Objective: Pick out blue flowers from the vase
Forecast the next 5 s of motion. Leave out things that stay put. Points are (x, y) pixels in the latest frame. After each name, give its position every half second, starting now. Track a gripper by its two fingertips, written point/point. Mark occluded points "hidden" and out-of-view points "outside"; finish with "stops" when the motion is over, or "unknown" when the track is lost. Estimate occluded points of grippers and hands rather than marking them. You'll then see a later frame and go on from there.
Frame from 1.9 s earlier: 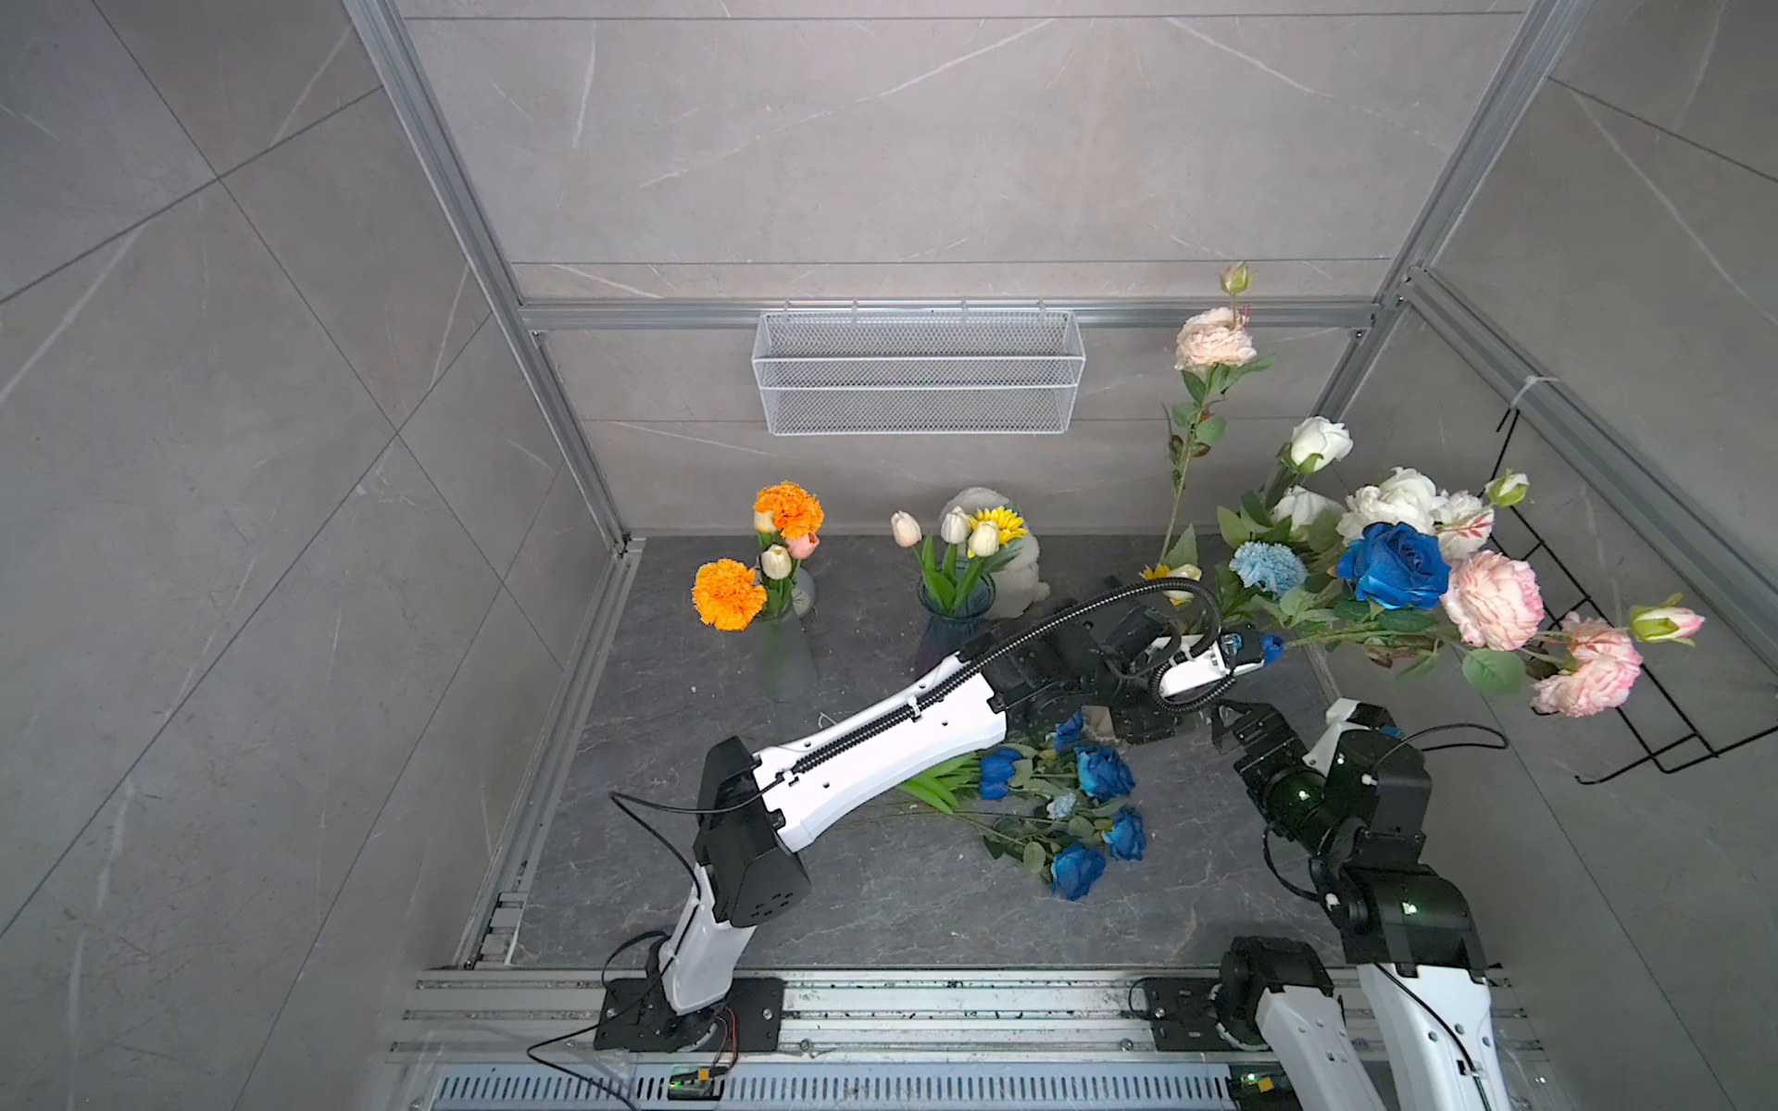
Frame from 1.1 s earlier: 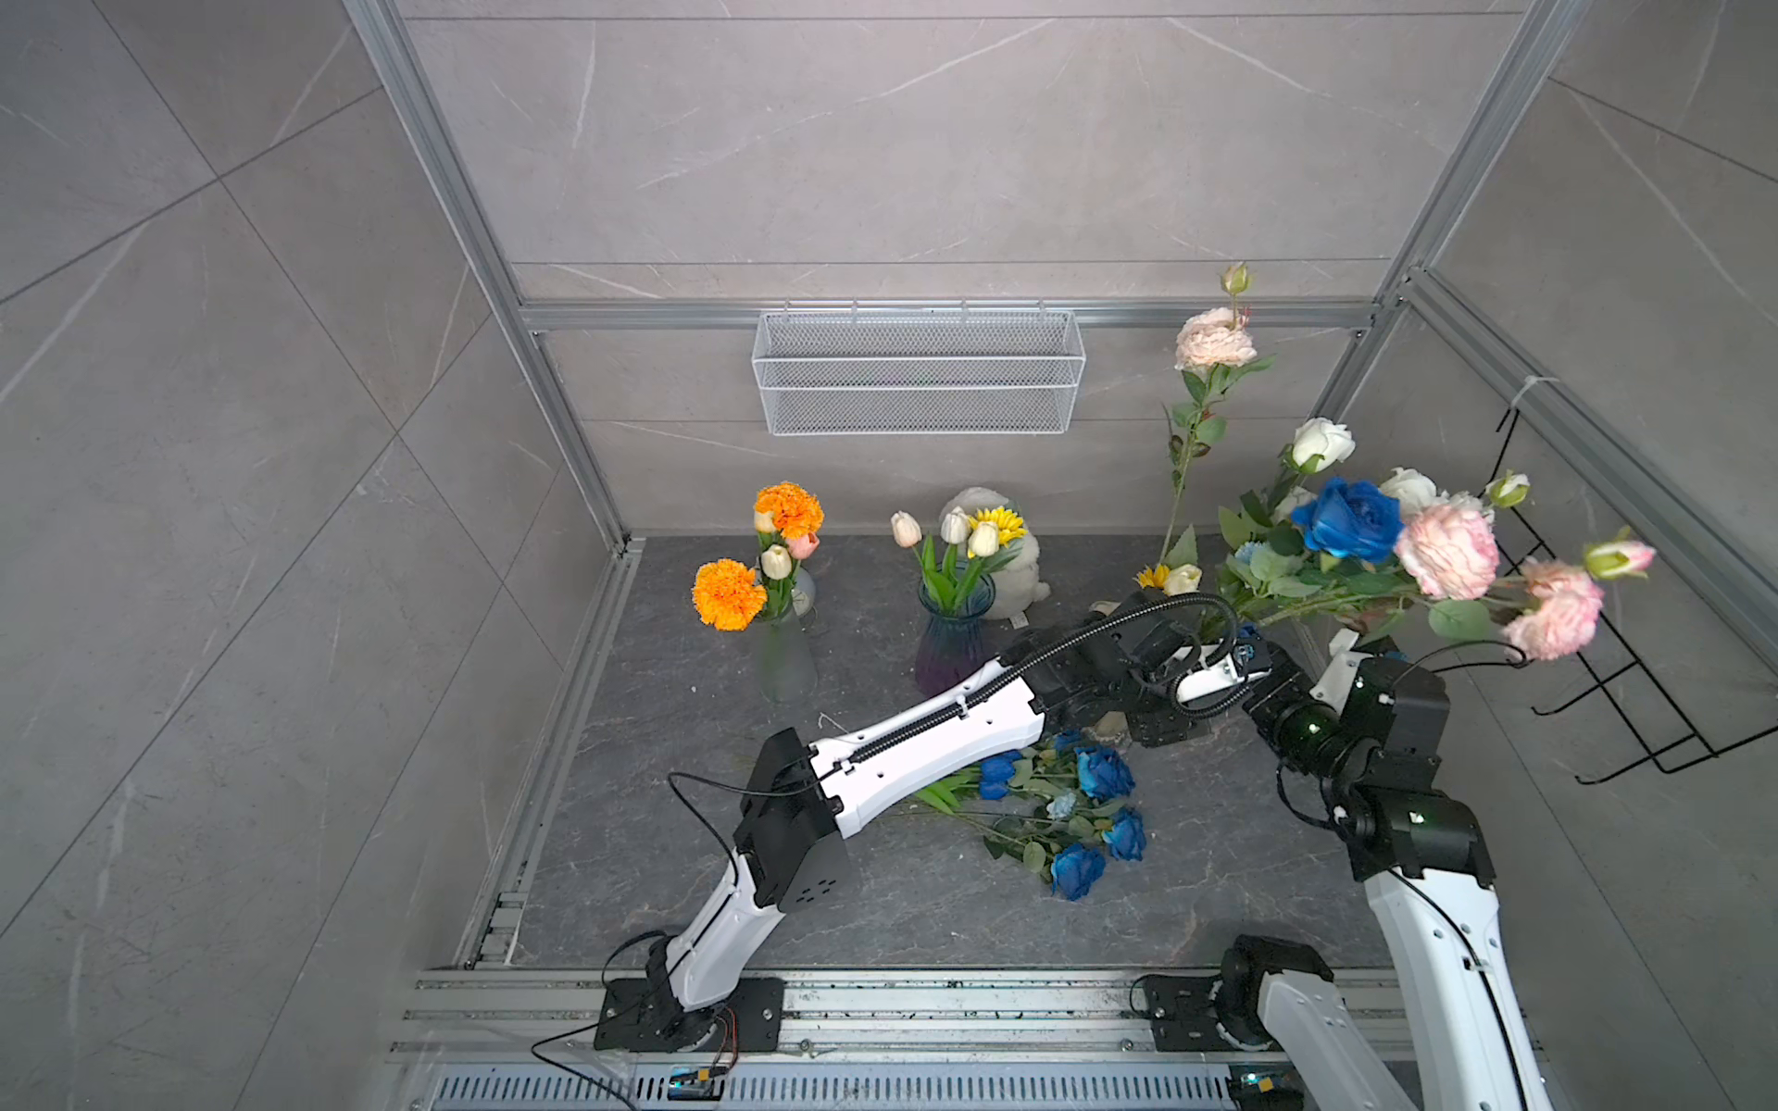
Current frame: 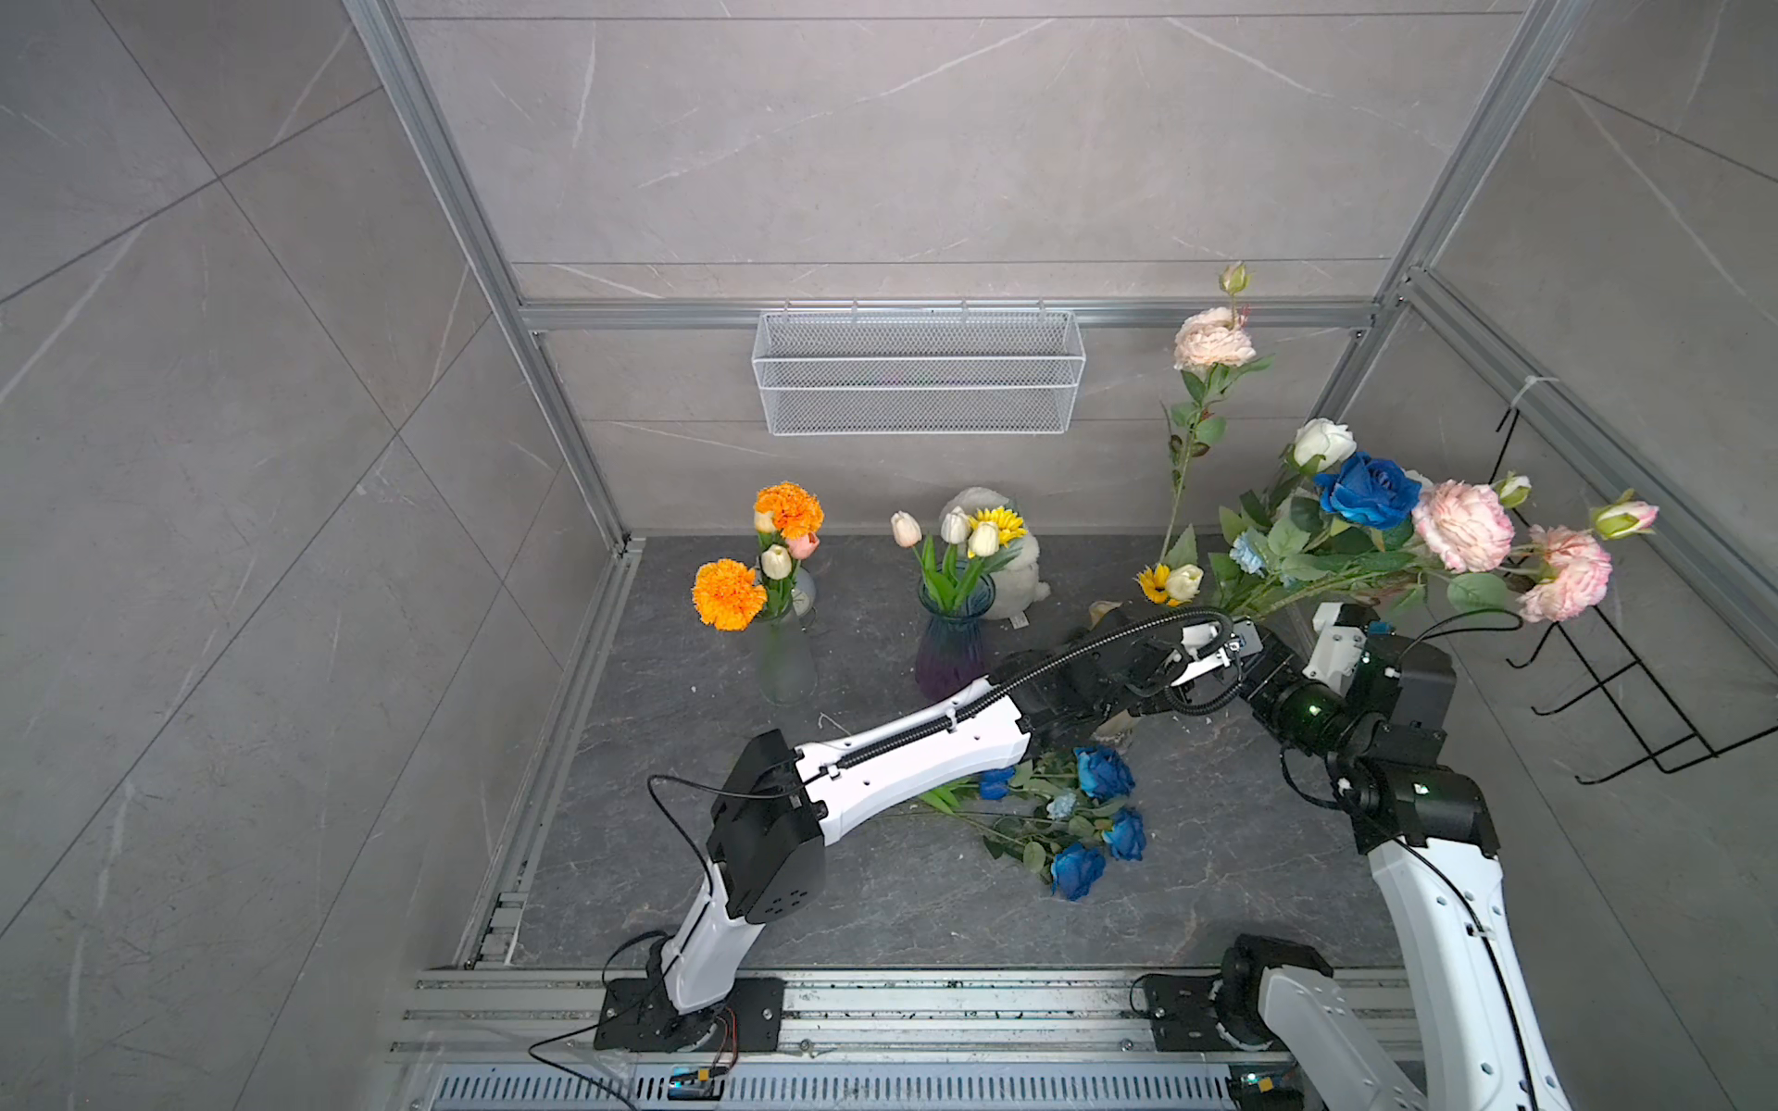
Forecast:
large blue rose: (1320, 531) (1321, 533) (1322, 536) (1317, 536) (1333, 566) (1356, 604) (1356, 610) (1351, 603) (1354, 605) (1358, 608) (1340, 593)
pink rose spray: (1453, 561) (1453, 560) (1453, 558) (1442, 556) (1457, 595) (1482, 651) (1479, 670) (1475, 664) (1477, 668) (1478, 671) (1459, 668)
blue tulip: (939, 775) (939, 775) (939, 775) (939, 775) (939, 790) (939, 809) stops
robot's left gripper: (1178, 629)/(1184, 644) (1183, 554)/(1192, 572) (1029, 541)/(1041, 559) (938, 685)/(943, 699) (949, 742)/(951, 758) (975, 752)/(978, 776) (994, 713)/(1005, 757) (1121, 627)/(1141, 681) (1196, 643)/(1214, 696) (1219, 623)/(1238, 669) (1236, 619)/(1254, 659)
robot's right gripper: (1204, 633)/(1246, 678) (1186, 640)/(1226, 682) (1176, 655)/(1223, 690) (1171, 660)/(1218, 696) (1155, 669)/(1205, 706) (1162, 680)/(1205, 719) (1164, 704)/(1207, 740) (1189, 723)/(1222, 762) (1210, 697)/(1239, 742) (1217, 676)/(1247, 726) (1207, 657)/(1238, 705)

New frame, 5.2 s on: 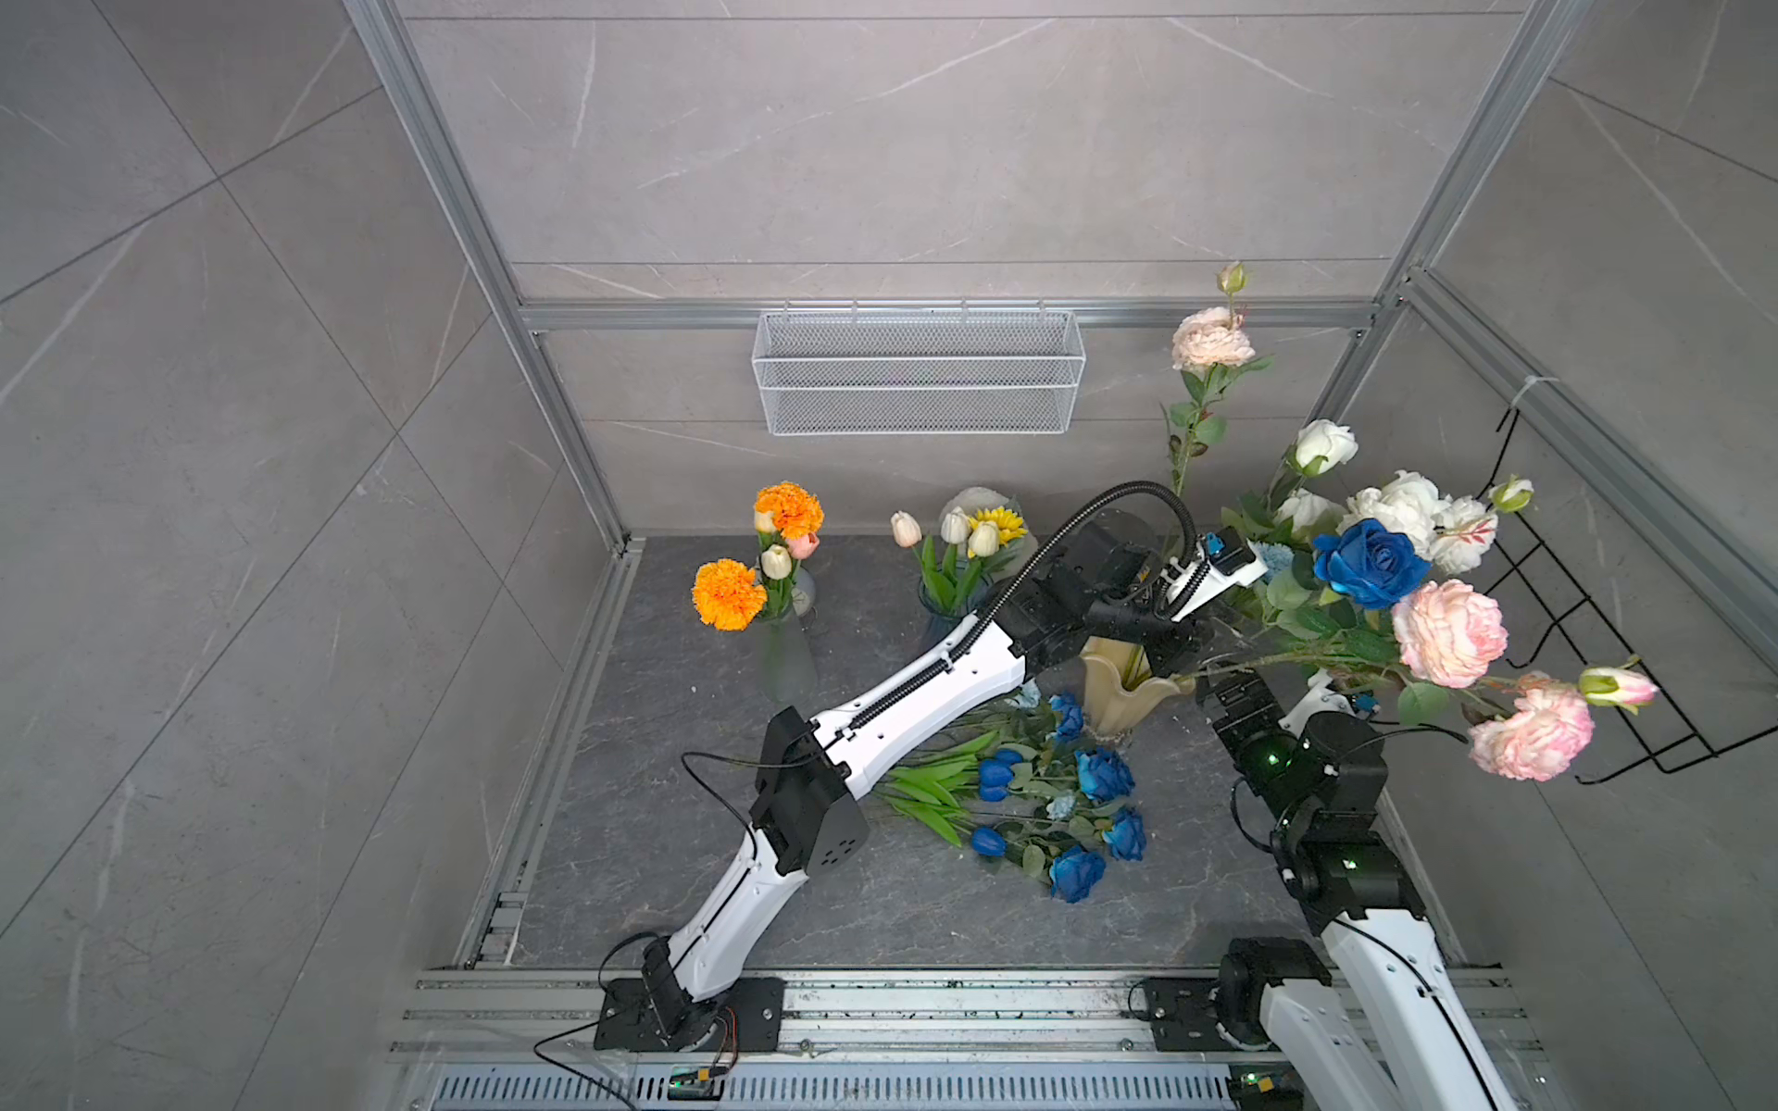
large blue rose: (1333, 586) (1325, 572) (1308, 533) (1289, 514) (1275, 512) (1262, 495) (1240, 464) (1158, 477) (1058, 545) (1005, 630) (1021, 708)
pink rose spray: (1447, 672) (1442, 653) (1434, 653) (1456, 675) (1468, 638) (1475, 618) stops
blue tulip: (933, 811) (933, 811) (933, 811) (933, 811) (928, 823) (911, 849) (900, 858) stops
robot's left gripper: (1241, 621)/(1254, 650) (1253, 628)/(1262, 647) (1252, 618)/(1253, 620) (1227, 590)/(1228, 592) (1197, 593)/(1198, 596) (1182, 566)/(1183, 568) (1170, 534)/(1171, 537) (1020, 534)/(1022, 538) (864, 552)/(867, 556) (889, 649)/(890, 652) (901, 736)/(902, 739)
robot's right gripper: (1205, 657)/(1236, 705) (1206, 653)/(1237, 700) (1212, 654)/(1247, 700) (1207, 685)/(1257, 726) (1193, 657)/(1239, 695) (1189, 641)/(1229, 674) stops

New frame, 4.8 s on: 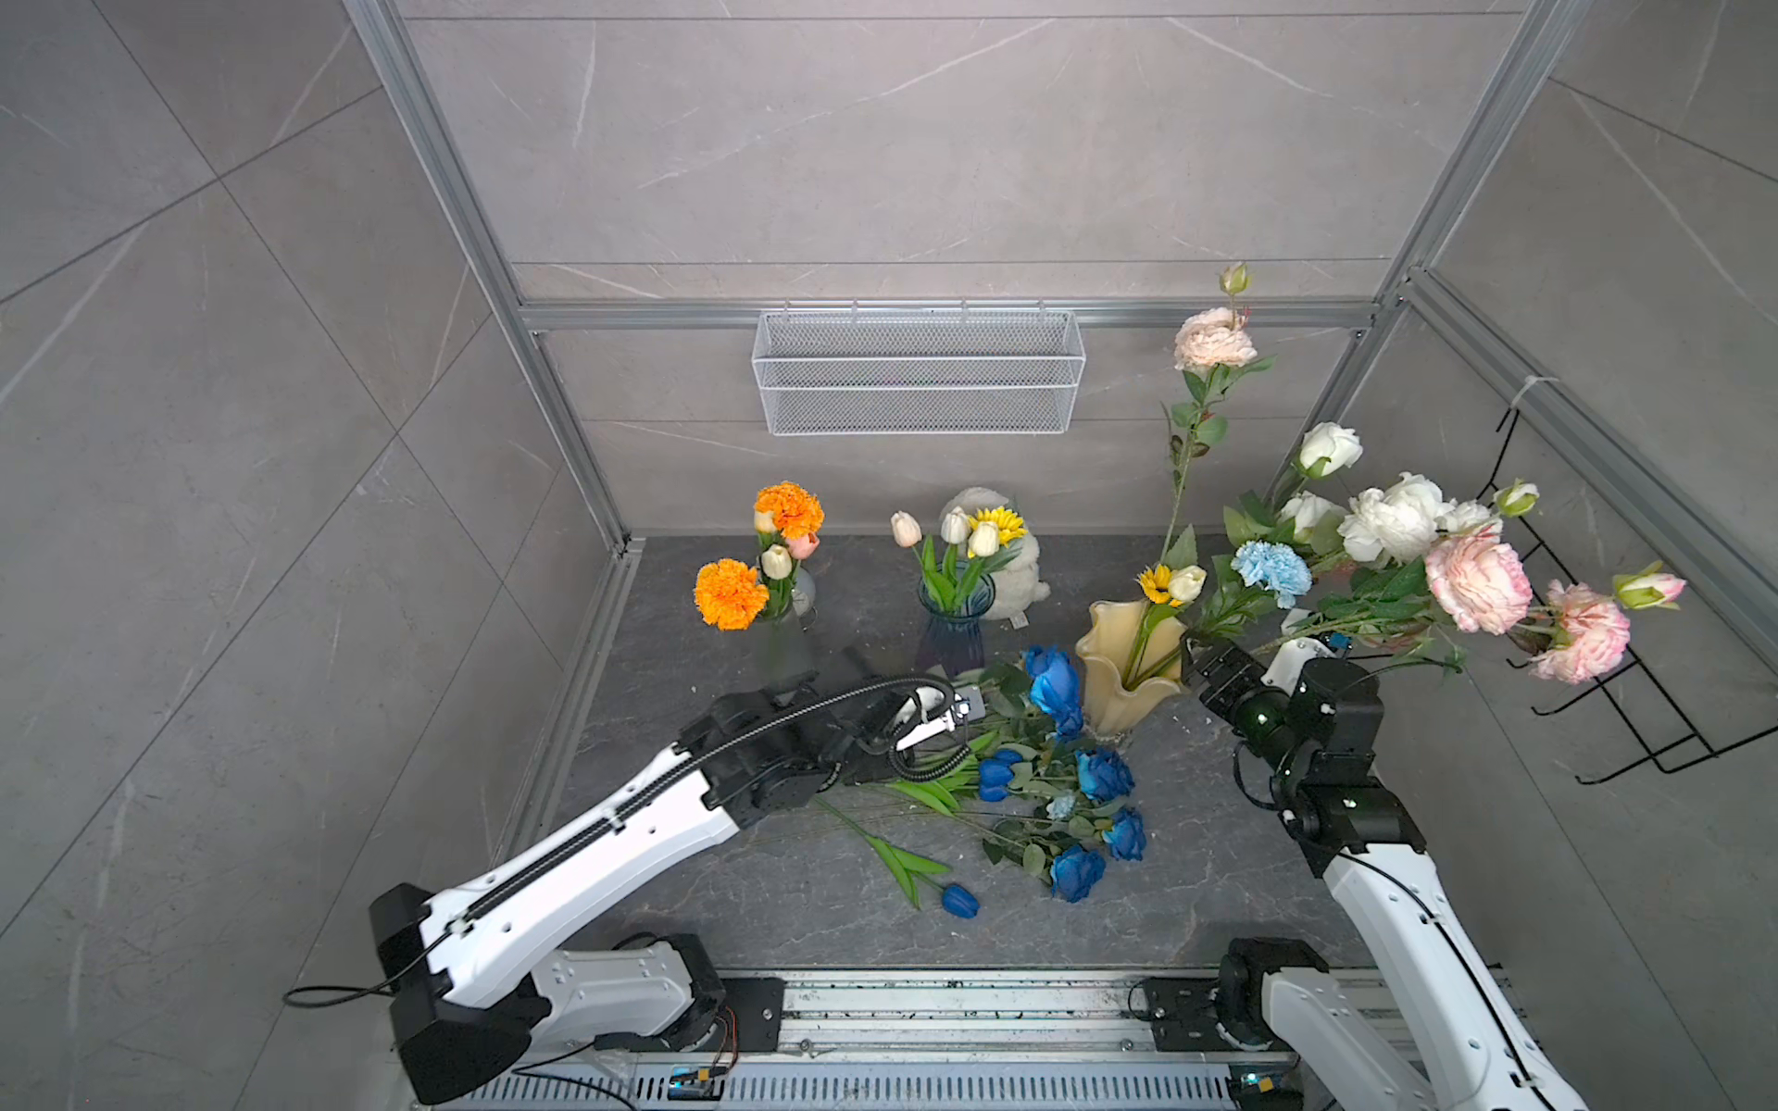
pink rose spray: (1470, 611) (1470, 611) (1472, 615) (1474, 619) (1473, 633) (1475, 665) (1480, 664) (1480, 654) stops
robot's left gripper: (895, 705)/(896, 708) (928, 711)/(928, 714) (941, 687)/(941, 690) (933, 705)/(935, 717) (958, 648)/(969, 675) (1065, 585)/(1085, 627) (1174, 619)/(1189, 663) (1209, 623)/(1226, 663) (1209, 617)/(1231, 655) (1220, 610)/(1234, 631) (1235, 612)/(1238, 616)
robot's right gripper: (1185, 634)/(1226, 665) (1183, 634)/(1225, 665) (1181, 633)/(1228, 667) (1180, 634)/(1227, 672) (1180, 642)/(1231, 676) (1188, 664)/(1230, 696) (1196, 675)/(1224, 698) (1195, 675)/(1220, 695) stops

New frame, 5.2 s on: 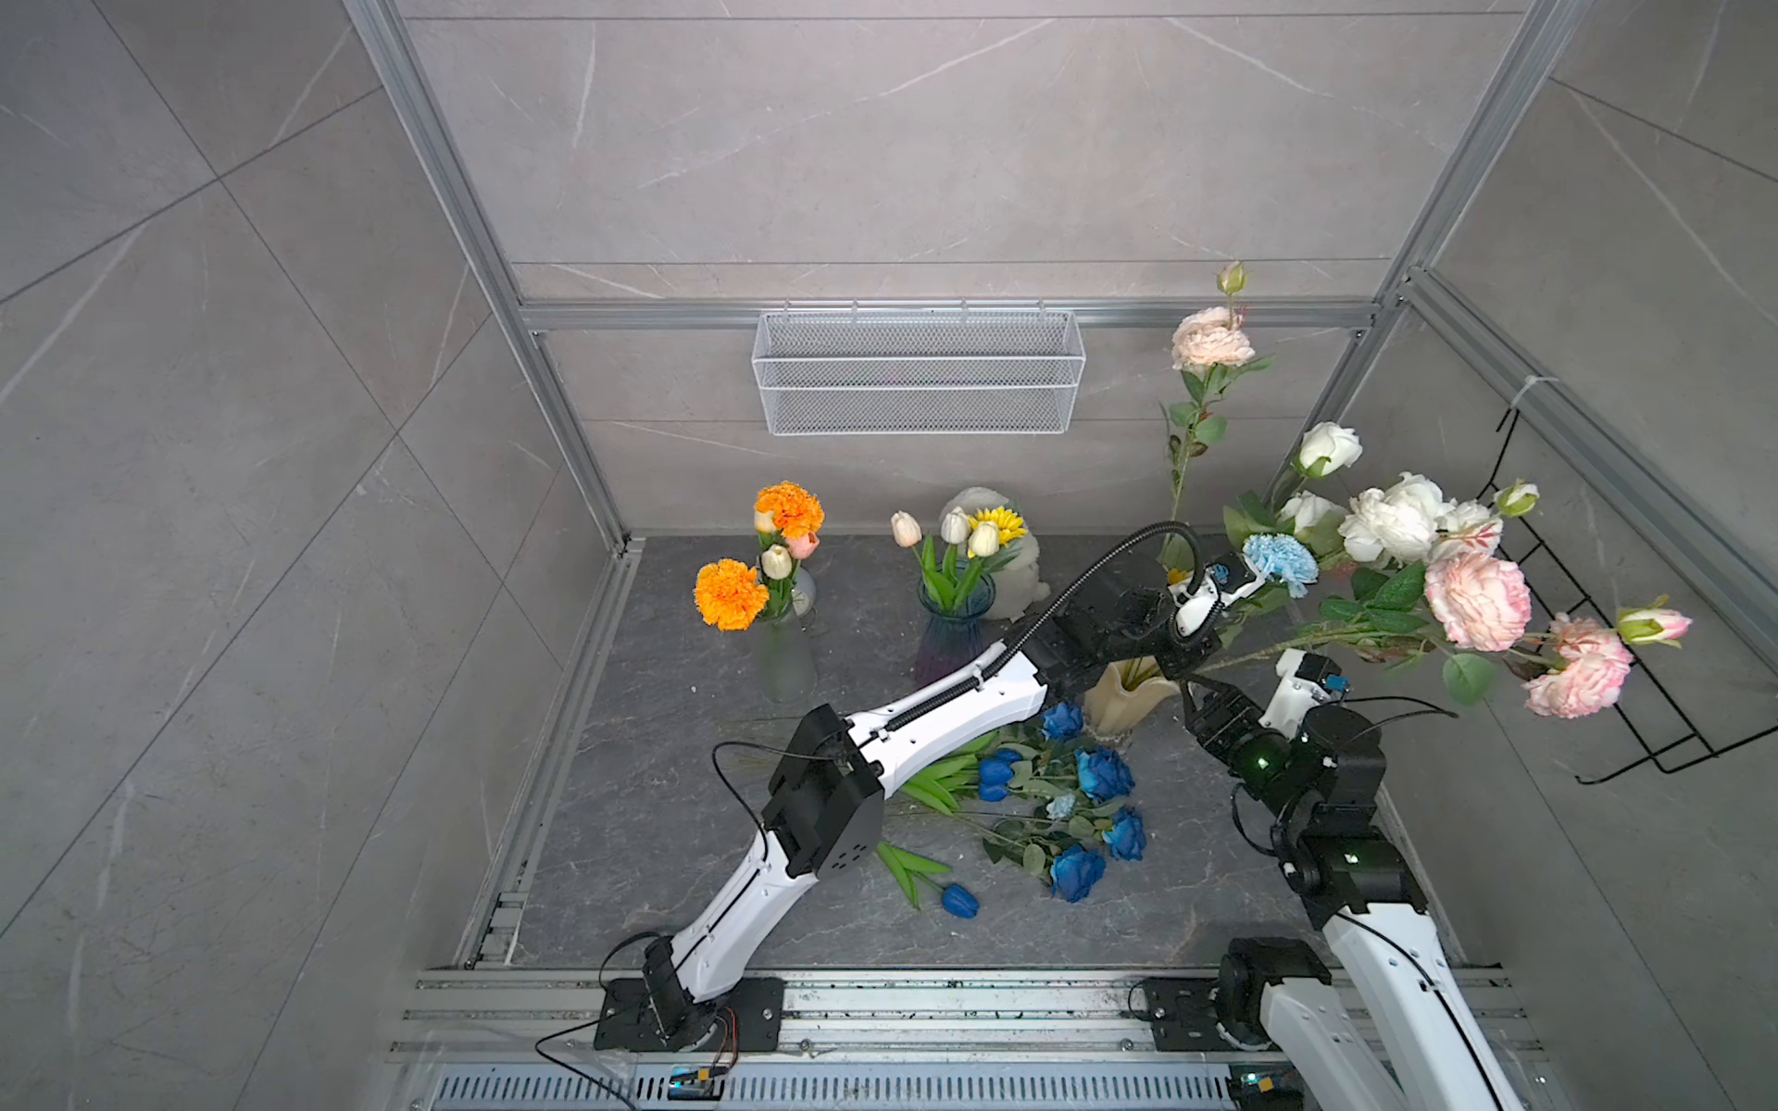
light blue carnation: (1267, 572) (1281, 554) (1285, 523) (1281, 490) (1186, 494) (1087, 557) (1022, 675) (1039, 719) (1047, 733) stops
pink rose spray: (1472, 636) (1472, 634) (1479, 660) (1476, 673) (1452, 603) (1427, 537) (1381, 500) (1331, 472) (1270, 444) (1282, 444) (1296, 447)
robot's left gripper: (1236, 615)/(1238, 618) (1254, 596)/(1256, 599) (1262, 580)/(1264, 583) (1264, 539)/(1266, 543) (1162, 511)/(1165, 516) (1021, 601)/(1023, 604) (960, 692)/(961, 695) (971, 724)/(971, 727) (987, 730)/(987, 733) (1002, 710)/(1002, 713) (998, 701)/(999, 725)
robot's right gripper: (1184, 676)/(1208, 695) (1182, 672)/(1206, 691) (1177, 667)/(1207, 692) (1178, 647)/(1221, 681) (1182, 622)/(1230, 658) (1178, 584)/(1228, 620) (1175, 560)/(1227, 590) (1165, 535)/(1219, 562) (1136, 526)/(1200, 550) (1151, 535)/(1223, 560) (1160, 550)/(1235, 575)

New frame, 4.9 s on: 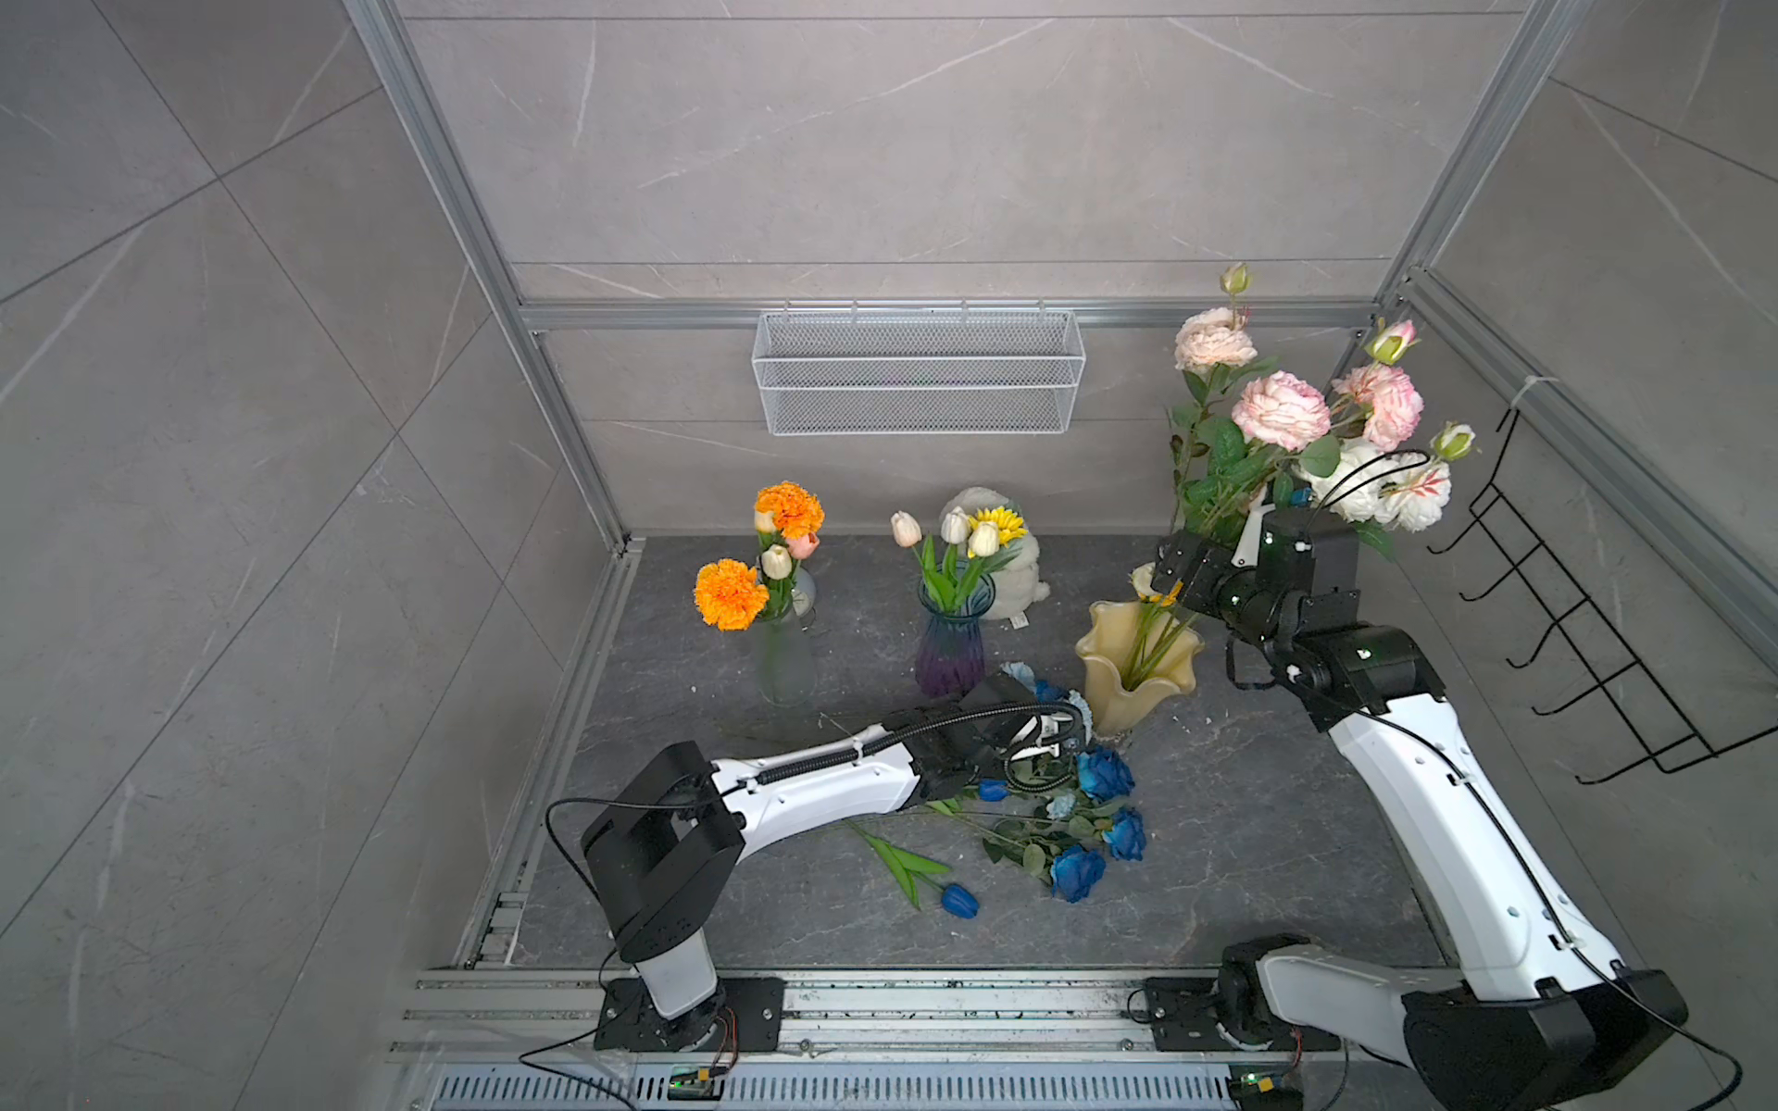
light blue carnation: (1058, 730) (1050, 752) (1041, 773) stops
pink rose spray: (1292, 444) (1312, 455) (1332, 466) (1345, 472) stops
robot's left gripper: (999, 704)/(1000, 724) (997, 696)/(999, 729) (997, 697)/(1000, 733) (998, 677)/(1005, 719) (991, 664)/(1006, 722) (955, 634)/(991, 704) (891, 623)/(945, 682) (814, 589)/(884, 642) (766, 572)/(844, 620) (567, 551)/(656, 546) (578, 662)/(649, 635)
robot's right gripper: (1160, 545)/(1235, 571) (1161, 568)/(1238, 594) (1172, 601)/(1249, 628) (1177, 628)/(1253, 653) (1185, 646)/(1260, 669) (1204, 672)/(1283, 695) (1230, 707)/(1311, 743) (1233, 714)/(1312, 753) (1231, 663)/(1309, 699) (1245, 661)/(1328, 699) (1249, 688)/(1318, 734)

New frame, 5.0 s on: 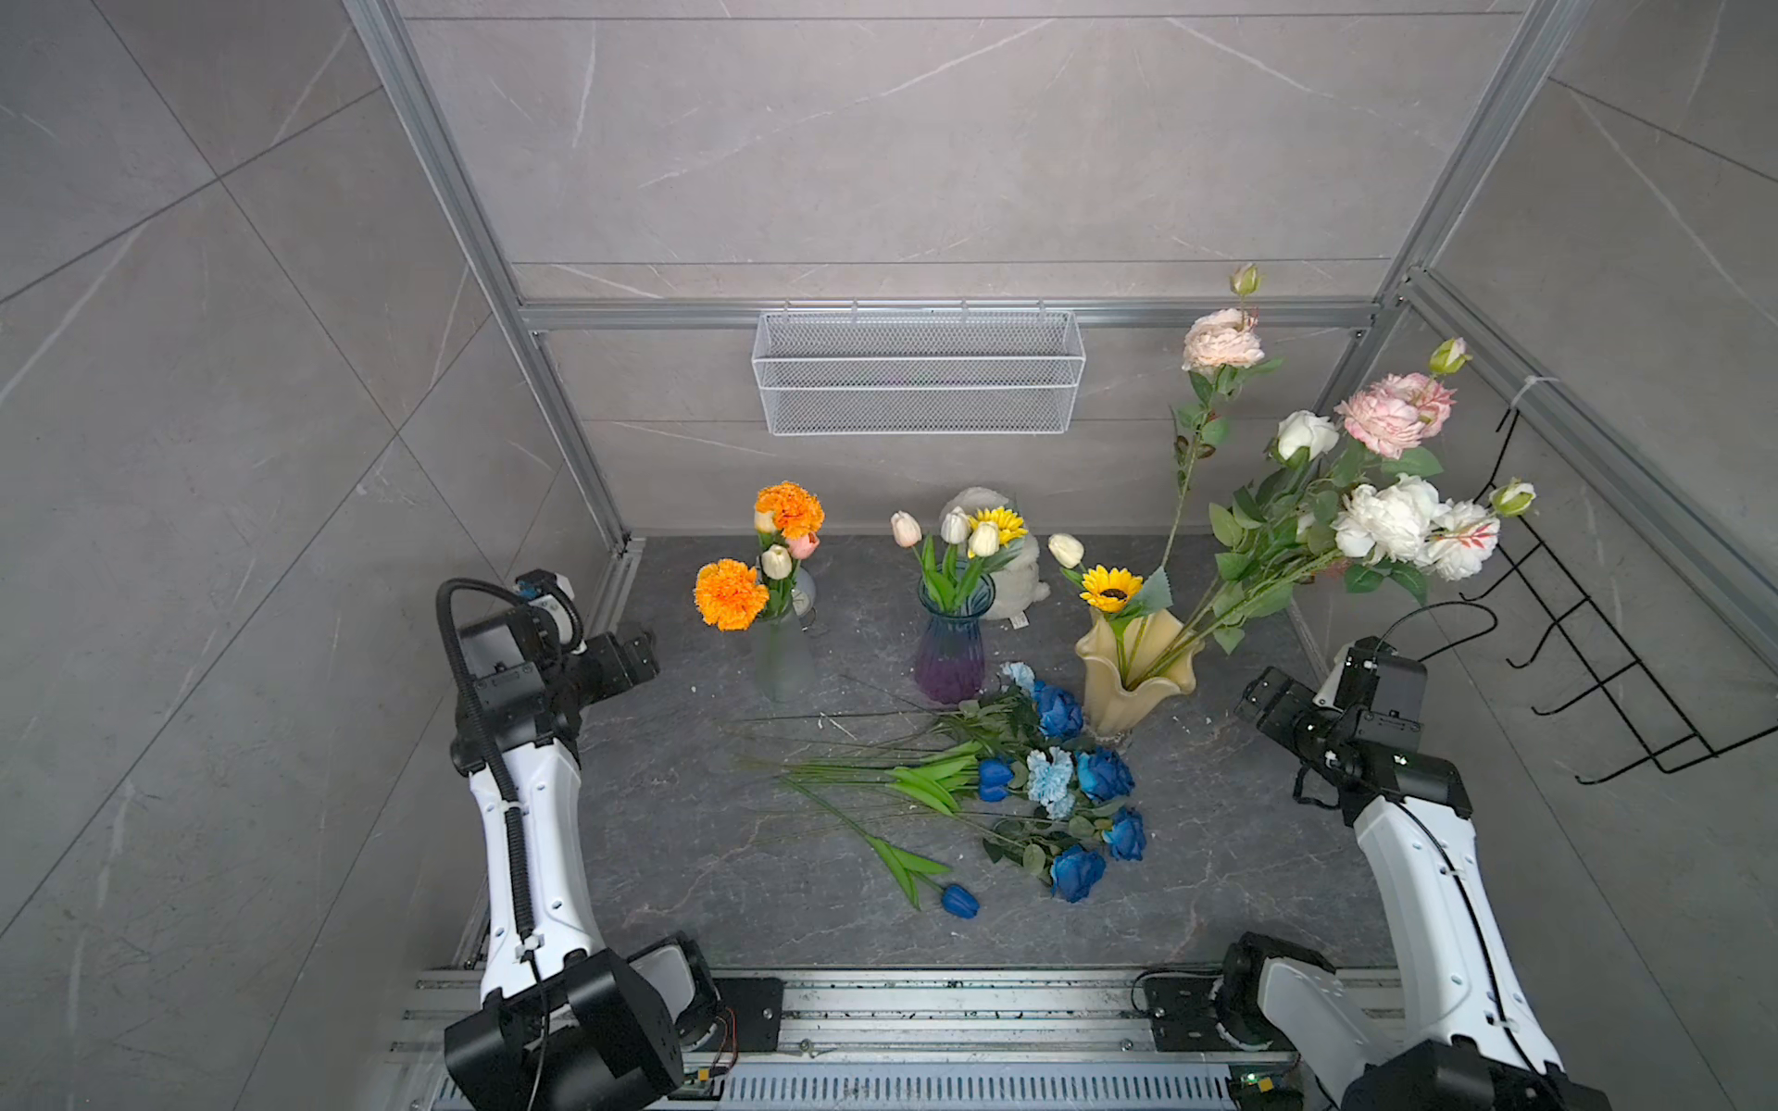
pink rose spray: (1347, 472) (1347, 472) (1347, 472) (1337, 468) (1323, 461) (1299, 449) (1282, 442) (1264, 436) (1318, 460) (1381, 500) (1377, 495)
robot's left gripper: (578, 662)/(649, 634) (591, 718)/(659, 685) (637, 745)/(706, 721) (644, 727)/(713, 707) (663, 715)/(729, 702) (671, 700)/(737, 691) stops
robot's right gripper: (1249, 688)/(1318, 734) (1237, 697)/(1301, 739) (1208, 708)/(1278, 738) (1168, 681)/(1239, 701) (1163, 678)/(1236, 694) (1145, 682)/(1217, 691) (1141, 680)/(1213, 688) (1142, 678)/(1214, 686) (1155, 676)/(1230, 687) (1174, 676)/(1252, 691) (1193, 689)/(1272, 713)

